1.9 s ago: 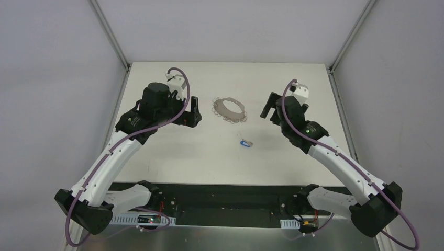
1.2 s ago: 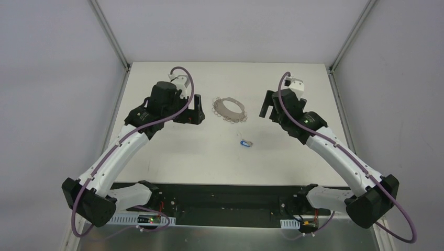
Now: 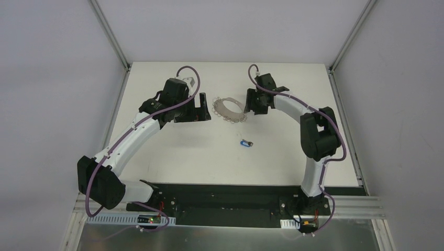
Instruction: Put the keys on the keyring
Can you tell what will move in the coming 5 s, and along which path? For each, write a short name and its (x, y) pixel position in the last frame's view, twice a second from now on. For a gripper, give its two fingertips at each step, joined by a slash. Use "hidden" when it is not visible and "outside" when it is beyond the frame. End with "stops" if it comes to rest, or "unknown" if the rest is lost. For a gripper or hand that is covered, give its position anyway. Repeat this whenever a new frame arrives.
metal keyring plate with small rings: (230, 110) (230, 110) (229, 109) (229, 108) (231, 112) (238, 126) (235, 140) (227, 138) (217, 131) (215, 130) (219, 136)
robot's left gripper: (192, 118)/(211, 117) (192, 119)/(210, 117) (192, 119)/(211, 117) (195, 120)/(213, 117) (201, 118)/(216, 118) (210, 115)/(218, 120) (216, 108)/(220, 114) (218, 114)/(218, 119) (218, 114)/(218, 119) (218, 117)/(218, 118) (219, 119)/(219, 119)
robot's right gripper: (245, 111)/(255, 113) (244, 113)/(249, 114) (245, 114)/(245, 114) (240, 115)/(240, 115) (239, 106)/(239, 106) (243, 116)/(243, 116) (234, 125)/(234, 125) (226, 121)/(226, 121) (222, 119)/(222, 119) stops

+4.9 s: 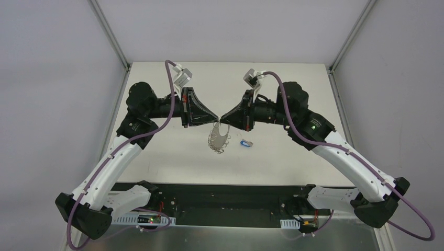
metal keyring plate with small rings: (219, 136) (221, 137) (218, 144) (218, 145) (218, 146) (217, 147) (218, 148) (219, 149) (220, 147) (218, 141) (219, 136)
robot's left gripper: (219, 118)/(219, 118) (218, 124)/(218, 124) (218, 131)/(218, 131) (219, 133)/(219, 133) (219, 133)/(219, 133) (219, 133)/(219, 133) (218, 134)/(218, 134) (218, 134)/(217, 135) (213, 127)/(212, 136) (215, 117)/(215, 124) (215, 115)/(215, 119)
robot's right gripper: (220, 120)/(221, 119) (234, 125)/(238, 120) (226, 126)/(229, 122) (222, 127)/(223, 123) (221, 129)/(221, 126) (219, 134)/(220, 131) (218, 133)/(219, 131) (218, 135)/(218, 135) (223, 134)/(223, 134) (225, 128)/(225, 128) (223, 121)/(223, 121)

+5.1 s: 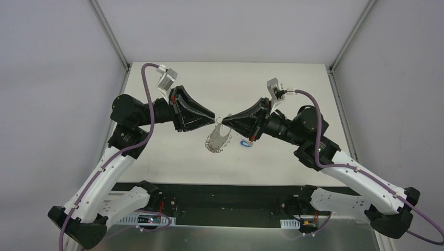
metal keyring plate with small rings: (219, 135) (213, 133) (214, 134) (217, 131) (219, 134) (219, 139) (218, 143) (217, 146) stops
robot's left gripper: (215, 115)/(214, 119) (214, 116)/(214, 118) (214, 117)/(214, 119) (214, 117)/(214, 120) (214, 118)/(213, 119) (215, 122)/(215, 123) (217, 131)/(217, 131) (216, 133)/(216, 133) (214, 133)/(214, 133) stops
robot's right gripper: (222, 120)/(222, 120) (217, 119)/(217, 119) (217, 119)/(217, 118) (217, 118)/(217, 118) (218, 119)/(218, 119) (224, 130)/(225, 126) (235, 136)/(238, 130) (247, 129)/(252, 128) (256, 135)/(259, 136) (252, 137)/(254, 138) (251, 138)/(253, 139)

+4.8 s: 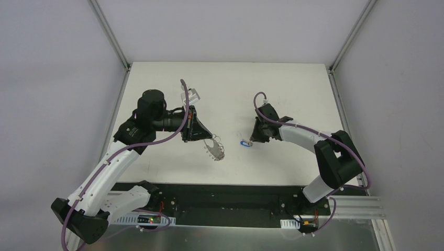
key with blue tag: (246, 144) (246, 144) (244, 142) (241, 141) (241, 144) (240, 146) (231, 146) (225, 145) (219, 143) stops
robot's right gripper: (251, 139)/(253, 139) (251, 140)/(253, 141) (250, 142)/(251, 142) (250, 144)/(250, 144) (246, 135)/(246, 135) (244, 139)/(244, 139) (229, 140)/(230, 140) (219, 131)/(219, 131) (217, 135)/(217, 135) stops

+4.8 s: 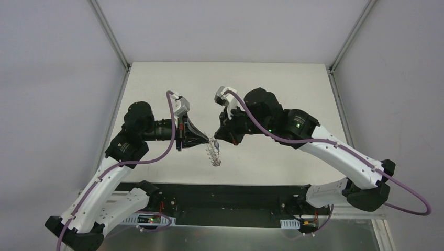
key with blue tag: (216, 144) (215, 145) (214, 145) (214, 145) (214, 146) (216, 150) (217, 155) (217, 159) (213, 162) stops
robot's right gripper: (215, 136)/(215, 135) (213, 134)/(213, 134) (215, 137)/(215, 136) (215, 137)/(216, 136) (214, 140)/(215, 138) (212, 142)/(212, 141) (211, 143)/(211, 143) (218, 142)/(220, 139) (228, 145)/(234, 141) (228, 142)/(232, 135) (222, 145)/(223, 138)

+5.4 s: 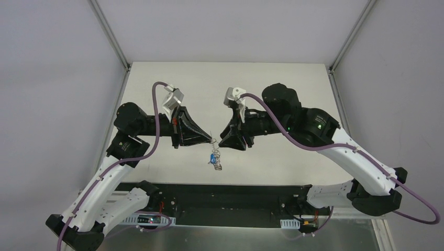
robot's right gripper: (219, 144)/(220, 137) (213, 141)/(214, 136) (214, 141)/(214, 141) (215, 140)/(216, 140) (215, 139)/(215, 139) (213, 138)/(213, 138) (212, 138)/(213, 138) (212, 139)/(212, 139) (215, 143)/(217, 138) (230, 137)/(236, 132) (223, 147)/(231, 145)

